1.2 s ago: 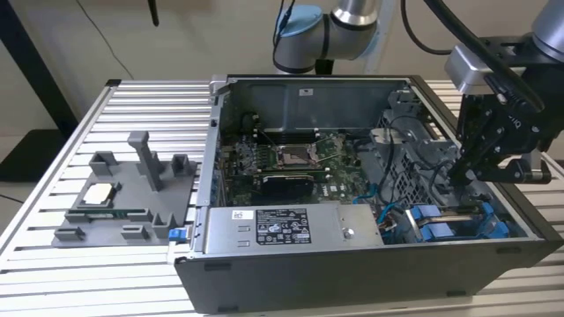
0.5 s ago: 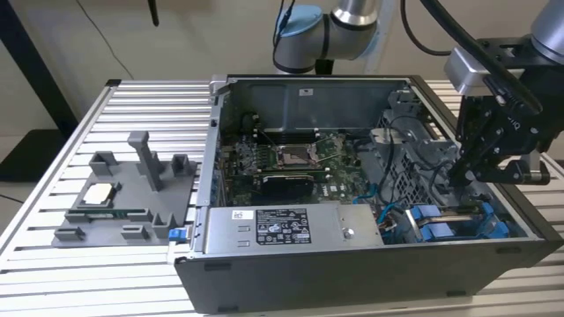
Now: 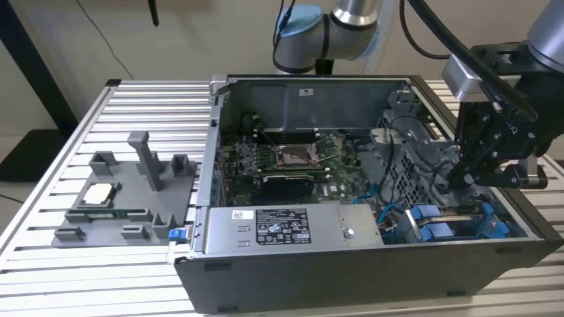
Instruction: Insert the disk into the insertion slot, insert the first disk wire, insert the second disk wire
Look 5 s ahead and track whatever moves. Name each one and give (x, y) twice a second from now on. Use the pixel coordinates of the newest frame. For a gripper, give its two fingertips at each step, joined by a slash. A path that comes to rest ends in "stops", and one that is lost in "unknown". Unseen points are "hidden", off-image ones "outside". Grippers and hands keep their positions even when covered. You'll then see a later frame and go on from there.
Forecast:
gripper: (455, 180)/(457, 184) (454, 186)/(456, 190) (453, 190)/(455, 194) (453, 190)/(455, 194) (453, 191)/(455, 195) (452, 194)/(454, 198) (455, 196)/(457, 200) (456, 198)/(458, 202) (457, 200)/(459, 204) stops

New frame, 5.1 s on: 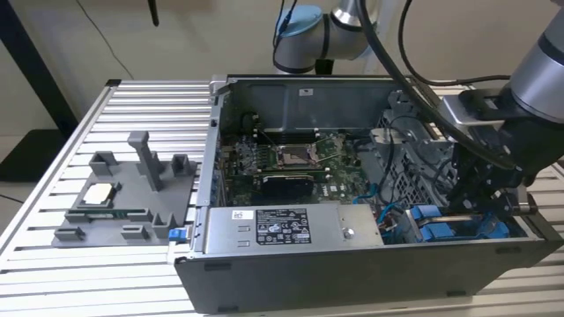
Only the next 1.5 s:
gripper: (455, 202)/(458, 208) (459, 193)/(464, 202) (463, 188)/(468, 197) (467, 183)/(471, 192)

